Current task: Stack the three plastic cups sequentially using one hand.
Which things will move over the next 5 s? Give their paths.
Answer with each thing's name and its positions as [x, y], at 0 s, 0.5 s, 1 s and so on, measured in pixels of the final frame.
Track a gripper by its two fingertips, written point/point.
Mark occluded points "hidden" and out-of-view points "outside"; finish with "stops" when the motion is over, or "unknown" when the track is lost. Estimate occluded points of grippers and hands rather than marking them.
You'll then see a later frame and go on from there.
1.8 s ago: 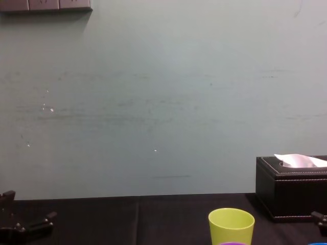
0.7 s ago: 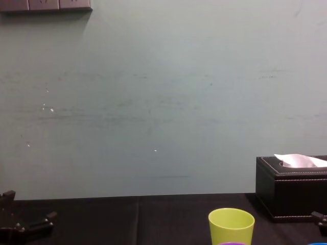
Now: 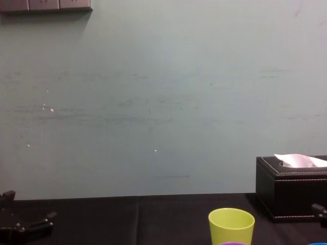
blue plastic cup: [319, 244] [319, 244] [319, 244] [319, 244] [319, 244] [319, 244] [319, 244] [319, 244] [319, 244] [317, 244] [318, 230]
right gripper: [313, 208]/[326, 193] outside outside outside outside outside outside outside outside outside [296, 224]/[326, 213]

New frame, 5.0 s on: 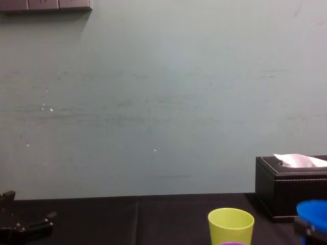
blue plastic cup: [318, 230] [281, 205] [243, 181] [232, 183] [227, 193] [226, 204] [228, 211] [228, 214] [227, 217] [228, 220] [229, 224]
right gripper: [296, 224]/[326, 213] [257, 194]/[289, 186] [218, 165]/[252, 158] [207, 168]/[240, 161] [202, 178]/[235, 171] [201, 191]/[234, 183] [203, 199]/[237, 191] [203, 203]/[237, 194] [203, 207]/[236, 197] [203, 203]/[236, 193] [204, 195]/[238, 183]

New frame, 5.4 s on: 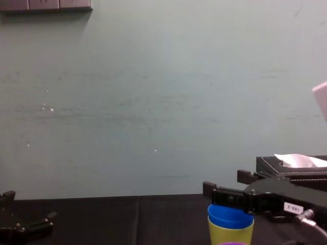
purple plastic cup: [232, 244] [232, 244] [232, 244] [232, 244] [232, 244] [229, 244] [227, 244] stops

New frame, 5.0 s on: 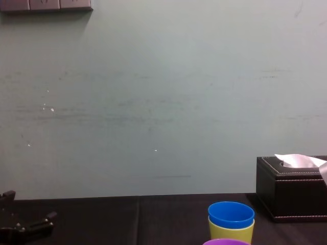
purple plastic cup: [226, 243] [236, 230] [233, 178] [230, 173] [228, 183] [227, 193] [227, 200] [227, 212] [229, 221] stops
right gripper: outside [206, 231]/[252, 216] [205, 168]/[247, 157] [204, 164]/[240, 152] [203, 176]/[238, 163] [203, 187]/[236, 173] [202, 195]/[235, 181] [201, 199]/[233, 182] [209, 190]/[241, 173] [237, 174]/[274, 160] [265, 198]/[308, 183]

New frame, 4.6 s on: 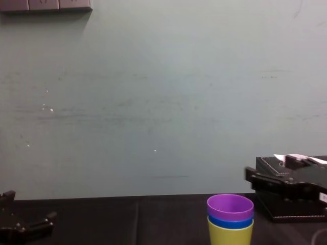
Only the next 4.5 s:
right gripper: [246, 174]/[286, 161] [269, 204]/[313, 189] [268, 207]/[311, 192] stops

